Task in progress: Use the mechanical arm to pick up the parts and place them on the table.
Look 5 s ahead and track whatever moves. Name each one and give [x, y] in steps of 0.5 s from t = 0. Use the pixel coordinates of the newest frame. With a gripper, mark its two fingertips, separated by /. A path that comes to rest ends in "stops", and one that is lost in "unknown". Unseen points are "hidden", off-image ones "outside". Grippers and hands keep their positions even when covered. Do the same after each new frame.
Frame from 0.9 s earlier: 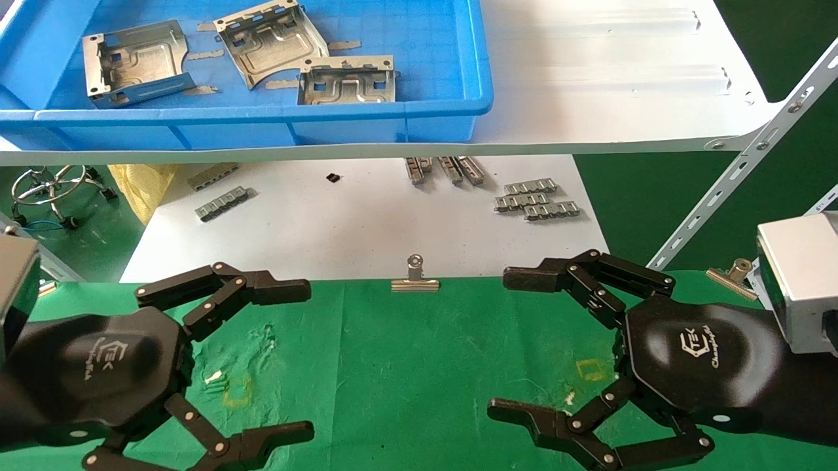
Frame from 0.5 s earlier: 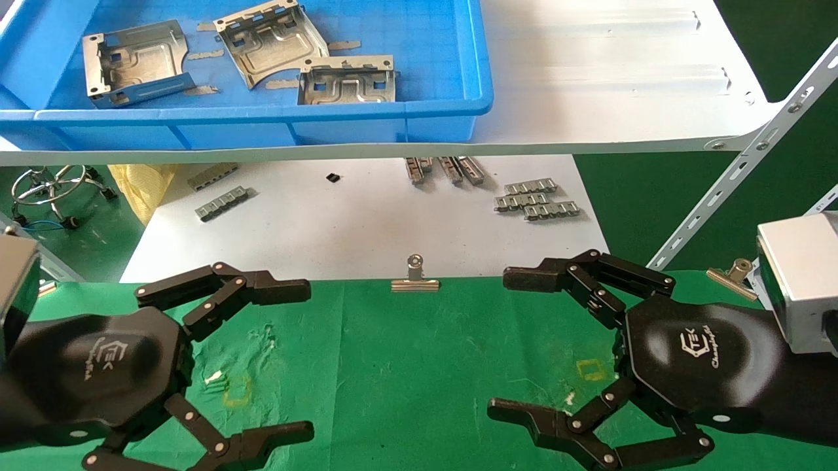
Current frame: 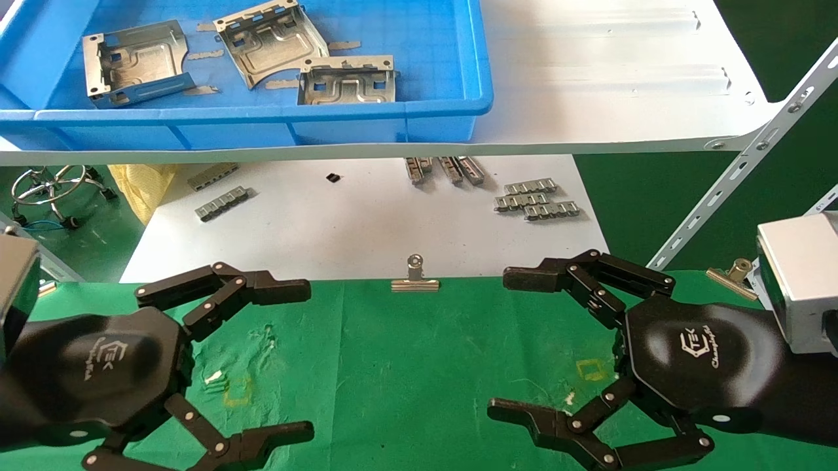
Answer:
stamped metal bracket: [271, 43] [271, 43] [271, 43] [271, 43] [271, 43] [271, 43] [271, 43] [271, 43] [272, 42] [276, 33] [324, 46]
robot's left gripper: [314, 405]/[309, 292] [314, 405]/[309, 292] [314, 405]/[309, 292] [314, 405]/[309, 292] [323, 344]/[315, 232] [343, 54]/outside [322, 10]/outside [294, 6]/outside [277, 12]/outside [263, 4]/outside outside
robot's right gripper: [543, 391]/[544, 289] [541, 389]/[542, 291] [531, 374]/[533, 300] [522, 349]/[524, 318] [521, 336]/[521, 329] [521, 335]/[521, 330] [521, 335]/[521, 330] [521, 340]/[522, 325] [525, 358]/[527, 310] [536, 382]/[538, 295] [542, 391]/[543, 290]

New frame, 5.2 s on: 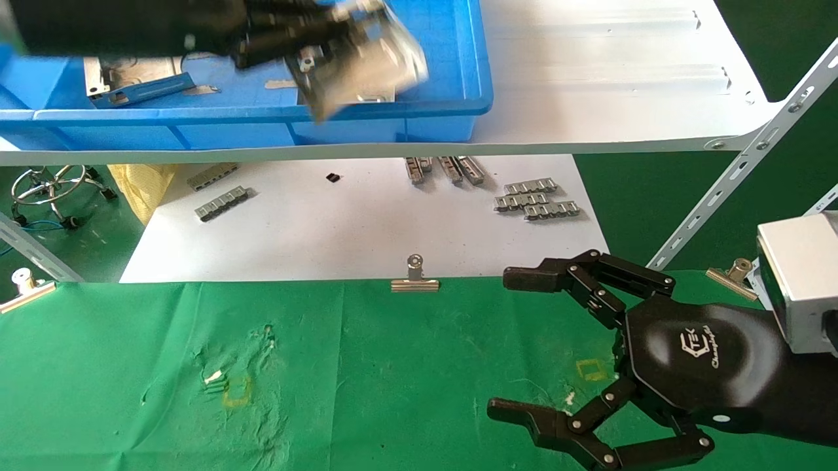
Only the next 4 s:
stamped metal bracket: [355, 59] [344, 197] [279, 340] [247, 377] [233, 387] stops
robot's left gripper: [347, 21]/[342, 12] [345, 137]/[344, 125] [289, 299]/[289, 289] [251, 340]/[251, 331] [243, 348]/[244, 337] [250, 329]/[251, 304] [251, 324]/[248, 275] [273, 330]/[266, 267] [298, 331]/[287, 262]

